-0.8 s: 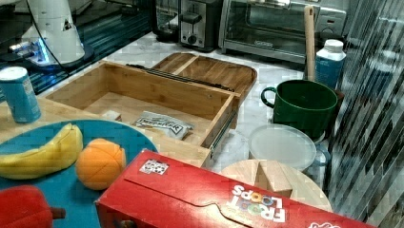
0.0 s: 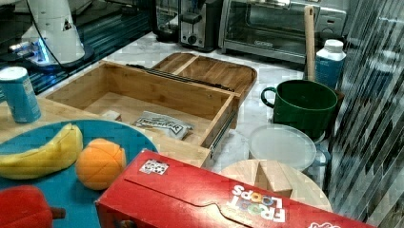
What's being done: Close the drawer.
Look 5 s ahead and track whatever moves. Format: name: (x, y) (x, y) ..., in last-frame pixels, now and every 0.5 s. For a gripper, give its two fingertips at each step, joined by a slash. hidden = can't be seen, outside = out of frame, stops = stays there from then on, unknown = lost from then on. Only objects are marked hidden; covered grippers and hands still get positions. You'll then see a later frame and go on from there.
wooden drawer with black handle: (146, 112) (146, 112) (146, 112) (146, 112) (146, 112) (146, 112) (146, 112) (146, 112) (145, 113) (139, 119) (122, 136)
robot gripper: outside outside (200, 13)/(202, 11) (199, 22)/(201, 20) (198, 37)/(201, 35) (197, 52)/(200, 50) (192, 63)/(194, 61) (186, 73)/(188, 71) (181, 80)/(183, 78) (175, 85)/(177, 83) (160, 99)/(163, 96)

